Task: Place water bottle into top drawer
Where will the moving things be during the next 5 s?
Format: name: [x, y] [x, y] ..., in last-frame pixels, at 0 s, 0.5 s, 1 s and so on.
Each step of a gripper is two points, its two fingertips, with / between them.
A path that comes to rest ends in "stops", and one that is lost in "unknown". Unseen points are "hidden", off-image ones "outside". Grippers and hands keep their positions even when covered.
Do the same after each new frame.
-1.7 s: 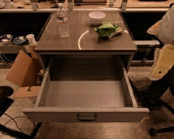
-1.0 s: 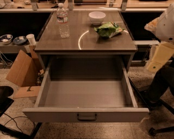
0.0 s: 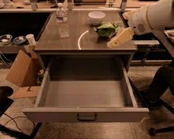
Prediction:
clear plastic water bottle: [63, 21] [63, 21] [63, 21] [63, 21] [63, 21] [63, 21] [63, 21] [63, 21] [64, 21] [64, 20] [65, 16]
robot gripper: [109, 45]/[123, 15] [103, 42]/[118, 14] [97, 39]/[113, 14] [90, 36]/[106, 13] [80, 32]/[95, 12] [69, 28]/[84, 12] [63, 25]/[76, 12] [59, 23]/[71, 12] [59, 21]/[66, 14] [59, 19]/[62, 15] [59, 15]/[63, 10]

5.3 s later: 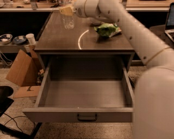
clear plastic water bottle: [67, 11] [71, 27] [76, 42] [75, 52] [75, 62] [73, 71] [71, 75] stops
robot gripper: [60, 10]/[64, 5] [65, 26]/[69, 20] [70, 42]/[74, 36] [69, 53]/[74, 47] [69, 63]/[73, 57] [68, 72]/[72, 66] [65, 75]/[69, 69] [65, 75]/[69, 69] [64, 77]/[72, 67] [64, 80]/[76, 64] [64, 84]/[78, 63]

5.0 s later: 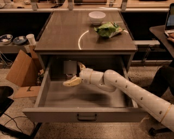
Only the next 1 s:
robot gripper: [64, 84]/[78, 63] [67, 84]/[81, 63] [76, 87]/[89, 63]

